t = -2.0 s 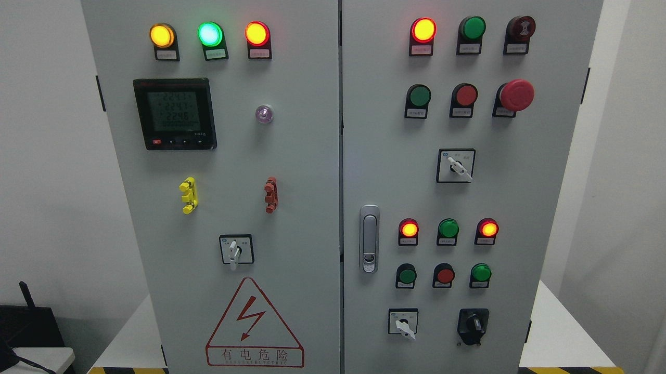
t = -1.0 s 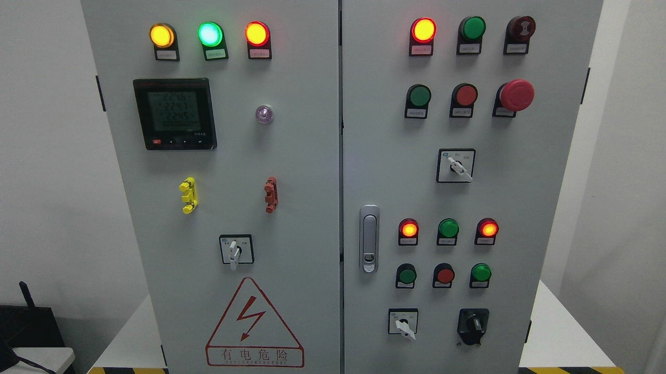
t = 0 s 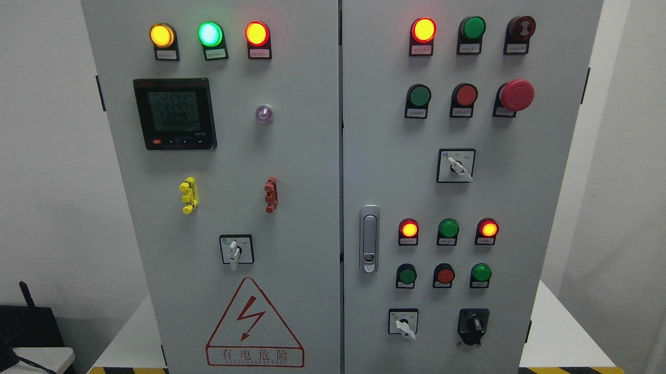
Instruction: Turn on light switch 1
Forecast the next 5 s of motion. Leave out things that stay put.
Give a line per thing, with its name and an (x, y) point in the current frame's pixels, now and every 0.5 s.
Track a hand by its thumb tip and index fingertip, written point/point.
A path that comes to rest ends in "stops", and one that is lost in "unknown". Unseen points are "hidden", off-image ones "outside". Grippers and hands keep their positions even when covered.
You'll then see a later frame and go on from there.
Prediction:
dark five-fingered robot hand: outside outside outside outside outside outside (174, 364)/(169, 352) (195, 342)/(189, 337) (217, 321)/(208, 322) (231, 303)/(222, 308) (234, 291)/(224, 297)

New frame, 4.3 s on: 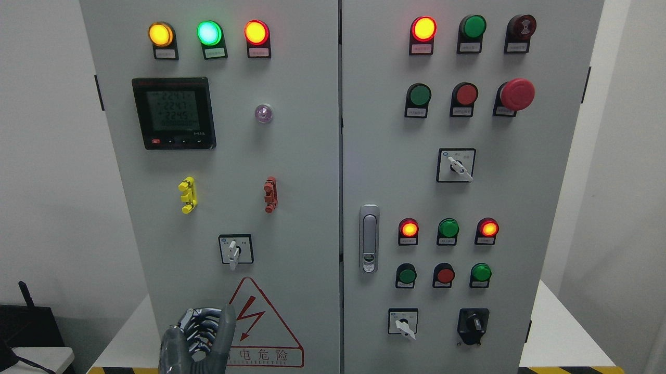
dark five-fingered robot hand: (230, 308)/(221, 313) (233, 296)/(223, 302) (235, 284)/(226, 290) (237, 272)/(227, 280) (235, 263)/(225, 272) (235, 256)/(225, 266) (236, 252)/(225, 262) (238, 251)/(226, 260) stops

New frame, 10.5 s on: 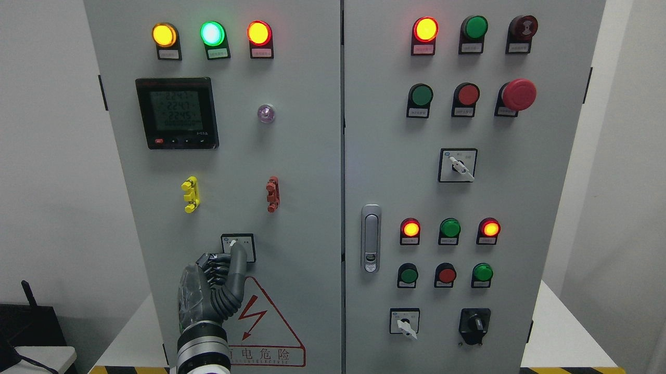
dark five-fingered robot hand: (238, 245)/(231, 257) (235, 245)/(228, 256) (232, 244)/(225, 256) (229, 244)/(223, 256) (227, 243)/(222, 256) (227, 241)/(222, 256) (227, 241)/(222, 256) (226, 240)/(220, 256) (224, 240)/(218, 257) (223, 241)/(216, 258) (222, 247)/(215, 265)

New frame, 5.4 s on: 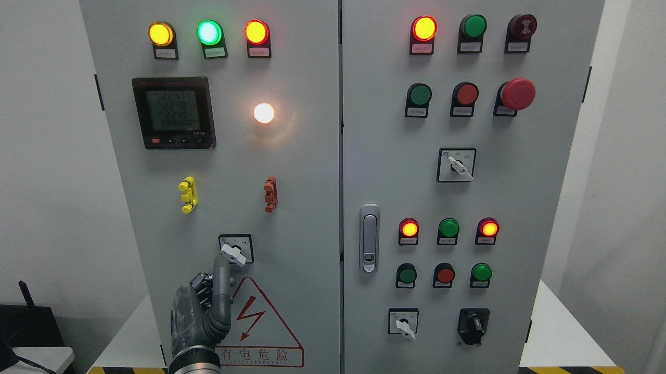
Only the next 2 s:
dark five-fingered robot hand: (222, 257)/(213, 276) (208, 308)/(228, 317) outside outside outside

